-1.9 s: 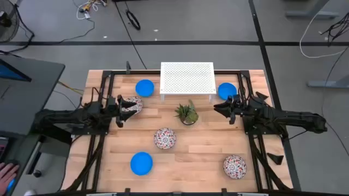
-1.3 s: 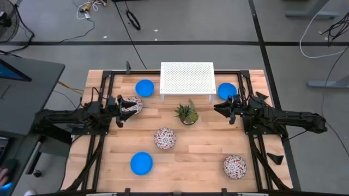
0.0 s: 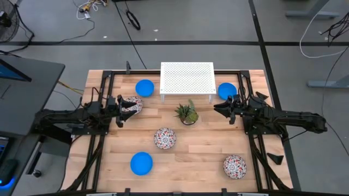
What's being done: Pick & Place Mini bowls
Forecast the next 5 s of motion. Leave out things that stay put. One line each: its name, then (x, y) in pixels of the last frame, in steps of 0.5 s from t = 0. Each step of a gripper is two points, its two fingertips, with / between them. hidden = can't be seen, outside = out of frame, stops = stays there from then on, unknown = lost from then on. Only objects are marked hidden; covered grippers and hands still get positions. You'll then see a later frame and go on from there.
robot's right gripper: (214, 108)/(214, 105) (214, 108)/(214, 105) (214, 106)/(214, 104) (222, 97)/(223, 93) (228, 96)/(230, 92) (229, 101)/(232, 96) (225, 106)/(231, 102) (223, 105)/(230, 103) (225, 97)/(231, 94) (229, 88)/(236, 87) (232, 83)/(239, 83)

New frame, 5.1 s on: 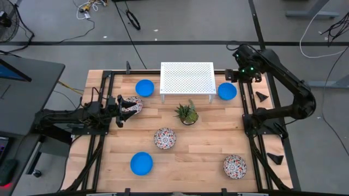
robot's right gripper: (232, 82)/(239, 83) (235, 79)/(242, 80) (240, 83)/(247, 85) (236, 90)/(243, 92) (232, 94)/(238, 97) (232, 98)/(238, 101) (232, 99)/(237, 101) (234, 99)/(235, 100) (235, 100)/(235, 100) (239, 97)/(239, 97) (243, 91)/(244, 92)

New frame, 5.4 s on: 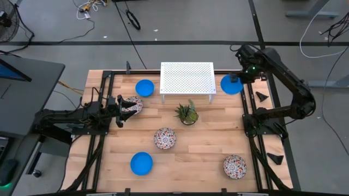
blue mini bowl: (232, 84) (232, 84) (231, 85) (226, 78) (215, 71) (204, 66) (204, 70) (201, 75) stops
robot's right gripper: (242, 83)/(242, 83) (241, 83)/(241, 83) (241, 83)/(241, 83) (236, 78)/(236, 78) (224, 70)/(224, 70) (214, 65)/(214, 65) (213, 69)/(213, 69) (210, 73)/(210, 73) (208, 72)/(209, 72) (205, 69)/(211, 68) (205, 61)/(211, 58)

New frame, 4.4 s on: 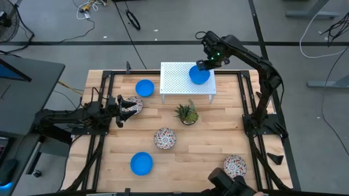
robot's right gripper: (206, 70)/(210, 69) (205, 63)/(212, 61) (201, 54)/(207, 50) (197, 60)/(201, 54) (203, 89)/(207, 85) (213, 122)/(217, 118) (232, 142)/(236, 136) (242, 151)/(245, 144) (248, 154)/(252, 147) stops

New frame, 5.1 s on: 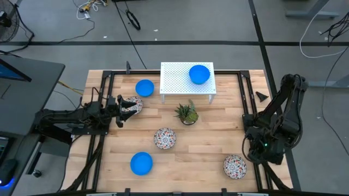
floral patterned mini bowl: (235, 167) (235, 167) (235, 167) (235, 167) (235, 168) (237, 170) (229, 161) (213, 140) (194, 124) (174, 114) (171, 113)
robot's left gripper: (137, 104)/(137, 111) (137, 104)/(137, 111) (137, 104)/(137, 111) (137, 104)/(137, 111) (137, 104)/(137, 111) (137, 104)/(137, 111) (137, 104)/(137, 111) (137, 104)/(137, 111) (137, 103)/(137, 109) (138, 110)/(136, 112) (130, 99)/(129, 100)
robot's right gripper: (248, 155)/(252, 148) (243, 157)/(247, 151) (238, 163)/(241, 157) (237, 163)/(240, 157) (239, 161)/(239, 161) (241, 163)/(241, 162) (236, 156)/(236, 156) (221, 137)/(221, 137) (203, 125)/(203, 125) (184, 114)/(184, 114) (173, 105)/(174, 105)

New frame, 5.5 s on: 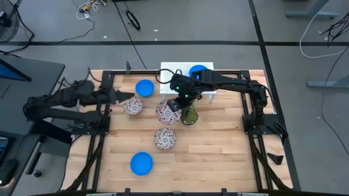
floral patterned mini bowl: (168, 112) (171, 114) (171, 115) (171, 116) (171, 118) (170, 117) (169, 114) (168, 110) (167, 111) (164, 112) (160, 109)
robot's left gripper: (135, 94)/(136, 95) (151, 102)/(154, 103) (159, 114)/(163, 115) (162, 114)/(164, 114) (164, 118)/(165, 118) (164, 119)/(164, 119) (164, 115)/(164, 114) (164, 111)/(164, 111) (163, 113)/(163, 113) (158, 113)/(159, 113) (151, 108)/(151, 108)
robot's right gripper: (178, 108)/(178, 108) (179, 109)/(179, 109) (180, 109)/(180, 109) (180, 111)/(180, 111) (181, 112)/(181, 112) (176, 109)/(179, 107) (173, 102)/(177, 99) (170, 95)/(173, 92) (168, 91)/(170, 87) (176, 84)/(180, 81) (203, 77)/(207, 75)

